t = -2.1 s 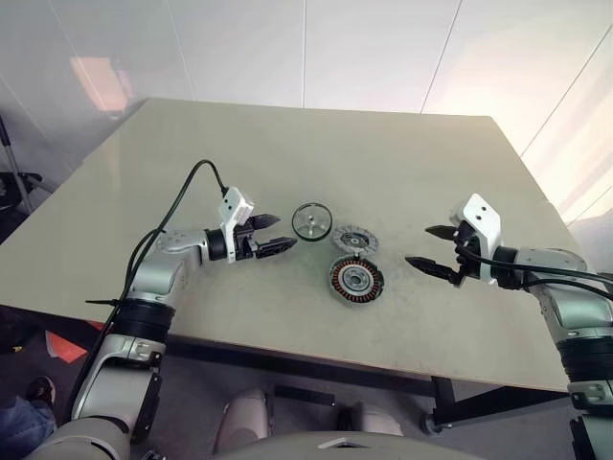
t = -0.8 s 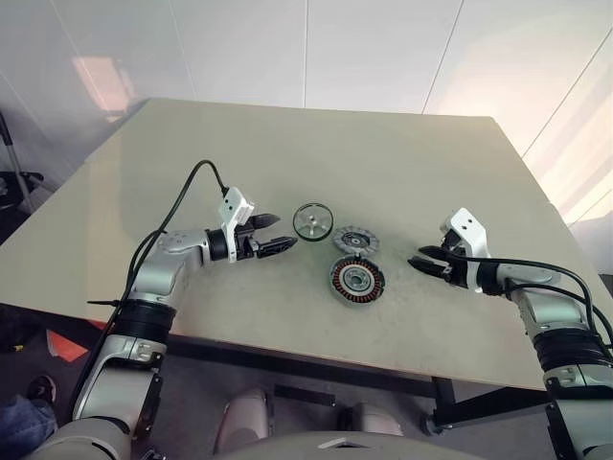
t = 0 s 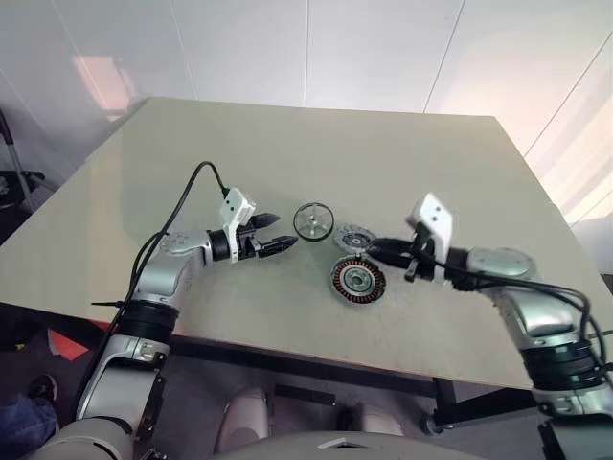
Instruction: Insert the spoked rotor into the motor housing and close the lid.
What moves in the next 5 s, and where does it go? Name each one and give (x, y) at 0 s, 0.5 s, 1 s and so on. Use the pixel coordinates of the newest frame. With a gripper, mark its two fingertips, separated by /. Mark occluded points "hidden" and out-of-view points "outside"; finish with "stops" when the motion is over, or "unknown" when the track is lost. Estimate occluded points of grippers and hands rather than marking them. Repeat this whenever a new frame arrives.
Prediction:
left gripper: (281, 218)/(299, 239) (276, 218)/(294, 238) (270, 218)/(289, 239) (270, 219)/(289, 239) (269, 220)/(288, 240) stops
right gripper: (370, 242)/(366, 250) (355, 266)/(351, 275) (353, 269)/(349, 279) (355, 260)/(351, 273) (356, 259)/(354, 263) (353, 265)/(351, 269) (353, 269)/(351, 272) (354, 255)/(352, 258) (354, 257)/(352, 260) (354, 269)/(352, 273) (358, 271)/(356, 275)

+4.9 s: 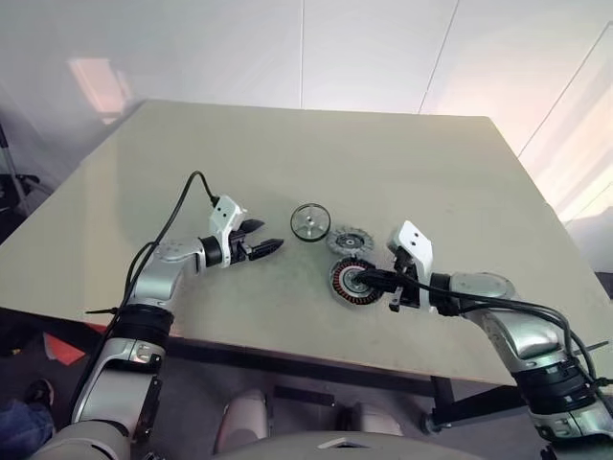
spoked metal rotor: (312, 221) (312, 221) (312, 221) (314, 222) (321, 221) (317, 206) (322, 206) (361, 245) (373, 271) (374, 272) (372, 277)
left gripper: (264, 222)/(284, 241) (265, 224)/(284, 241) (265, 224)/(284, 241) (293, 219)/(300, 226) (321, 213)/(320, 218) (311, 201)/(310, 206) (314, 200)/(313, 206) (352, 234)/(351, 242) (361, 256)/(360, 264) (365, 259)/(363, 266) (366, 259)/(364, 266)
right gripper: (356, 275)/(354, 279) (363, 256)/(361, 260) (354, 270)/(352, 274) (361, 234)/(359, 238) (363, 217)/(362, 220) (375, 212)/(374, 215) (406, 214)/(405, 217) (427, 222)/(426, 226) stops

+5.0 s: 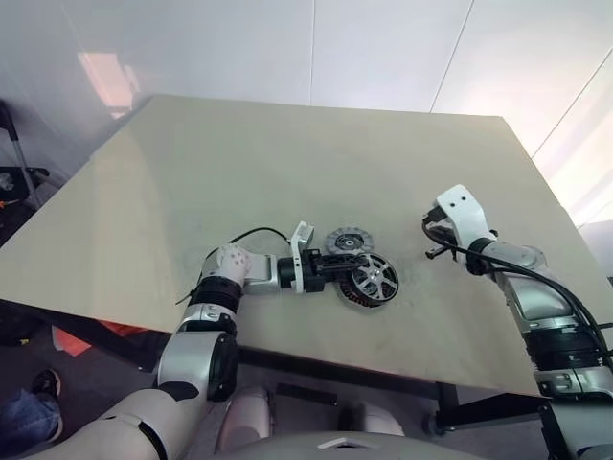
spoked metal rotor: (372, 277) (369, 276) (366, 282) (366, 282) (366, 282) (366, 282) (366, 282) (364, 275) (360, 264) (338, 237) (343, 233)
round motor housing: (364, 284) (364, 284) (366, 285) (366, 285) (366, 285) (366, 285) (366, 285) (363, 278) (359, 266) (338, 241) (343, 237)
round grey lid: (350, 242) (350, 242) (351, 243) (349, 243) (349, 243) (349, 243) (349, 243) (362, 237) (384, 226) hidden hidden
left gripper: (366, 259)/(364, 266) (353, 241)/(349, 251) (329, 220)/(326, 229) (322, 220)/(319, 228) (315, 218)/(313, 226) (310, 217)/(307, 224) (309, 221)/(306, 229) (308, 222)/(304, 229) (305, 220)/(301, 228) (305, 230)/(301, 237) (307, 236)/(304, 242)
right gripper: (427, 221)/(425, 225) (418, 218)/(416, 220) (378, 243)/(376, 246) (401, 247)/(398, 257) (428, 244)/(424, 263) (404, 270)/(413, 291) (387, 274)/(401, 299) (387, 258)/(395, 293) (393, 233)/(387, 284) (357, 229)/(337, 258) (352, 220)/(333, 248)

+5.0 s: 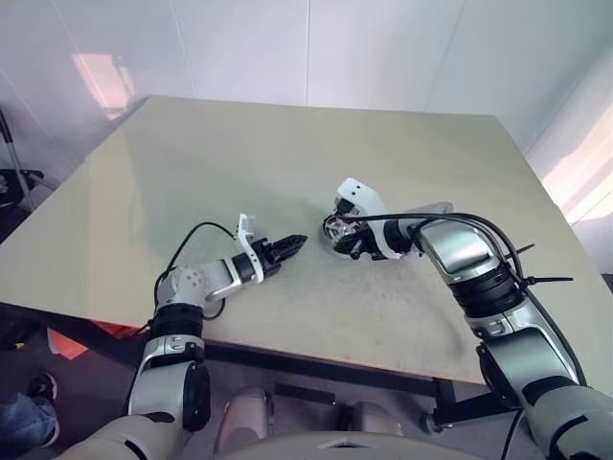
spoked metal rotor: (343, 233) (339, 236) (339, 237) (339, 237) (326, 236) (310, 231) hidden hidden hidden hidden hidden
round motor housing: (343, 237) (339, 239) (339, 241) (339, 241) (326, 240) (312, 235) (319, 236) stops
round grey lid: hidden hidden (385, 239) (385, 241) (371, 234) (346, 225) (318, 230) stops
left gripper: (307, 236)/(304, 242) (308, 241)/(304, 247) (308, 247)/(305, 253) (311, 252)/(306, 257) (306, 257)/(303, 262) (311, 255)/(307, 261) (313, 249)/(309, 255) (297, 238)/(292, 244) (290, 232)/(286, 238) (287, 235)/(283, 242) (286, 237)/(282, 244)
right gripper: (352, 220)/(333, 248) (372, 234)/(363, 252) (397, 248)/(400, 255) (388, 247)/(397, 263) (370, 218)/(374, 249) (338, 201)/(344, 229) (294, 187)/(294, 200) (318, 203)/(292, 219) (322, 210)/(297, 228) (328, 216)/(305, 235) (331, 218)/(309, 235)

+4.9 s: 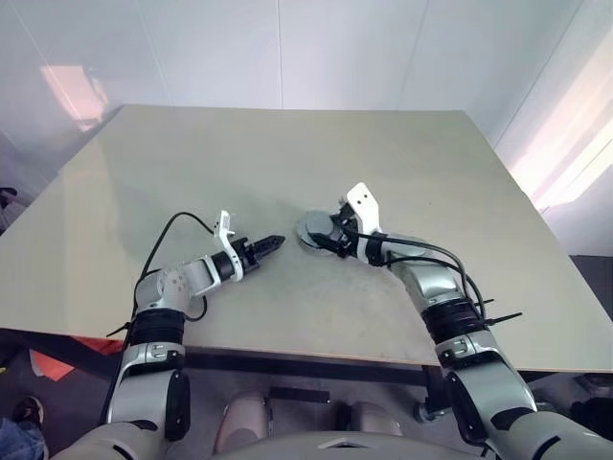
round motor housing: (319, 235) (324, 233) (323, 227) (323, 228) (325, 229) (329, 231) (333, 232) (335, 233) (334, 232) (333, 232) (326, 231)
round grey lid: (318, 229) (322, 233) (321, 221) (321, 223) (324, 225) (329, 226) (332, 227) (334, 228) (333, 228) (333, 228) (325, 227)
left gripper: (285, 237)/(282, 243) (287, 238)/(284, 244) (288, 240)/(284, 246) (288, 243)/(284, 249) (289, 244)/(284, 251) (293, 243)/(288, 250) (314, 227)/(309, 235) (330, 215)/(326, 222) (329, 215)/(324, 222) stops
right gripper: (330, 217)/(308, 234) (335, 222)/(313, 240) (334, 210)/(311, 225) (333, 212)/(311, 228) (335, 211)/(314, 228) (339, 214)/(319, 231) (341, 215)/(322, 232) (343, 213)/(323, 232) (368, 199)/(341, 219) (367, 217)/(371, 226) (352, 221)/(363, 229)

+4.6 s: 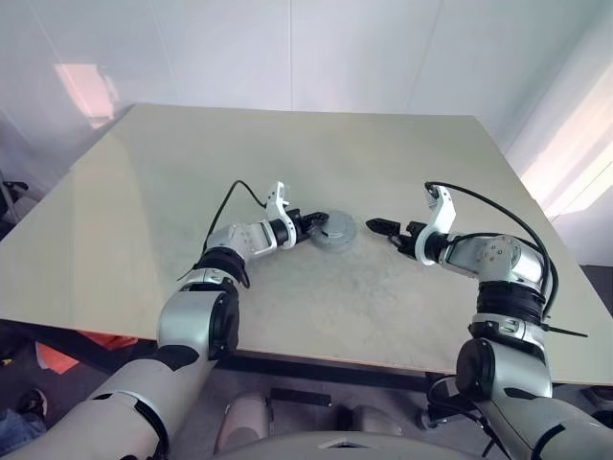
round motor housing: (333, 232) (324, 231) (314, 230) (309, 229) (310, 227) (314, 218) (316, 214) (322, 211) stops
round grey lid: (333, 228) (323, 227) (313, 225) (308, 224) (310, 222) (314, 214) (316, 210) (322, 206) (320, 205) (323, 206) (325, 207)
left gripper: (329, 215)/(324, 222) (324, 212)/(319, 220) (319, 210)/(315, 219) (316, 209)/(312, 217) (313, 206)/(309, 216) (307, 204)/(304, 213) (299, 208)/(295, 216) (292, 201)/(288, 210) (290, 202)/(286, 210) (292, 205)/(288, 213) (294, 209)/(290, 217)
right gripper: (366, 222)/(377, 229) (349, 221)/(359, 229) (332, 219)/(341, 230) (322, 217)/(331, 228) (323, 213)/(332, 224) (328, 200)/(335, 212) (329, 195)/(336, 207) (337, 183)/(342, 195) (336, 174)/(336, 187) (332, 179)/(322, 190) (327, 184)/(308, 193)

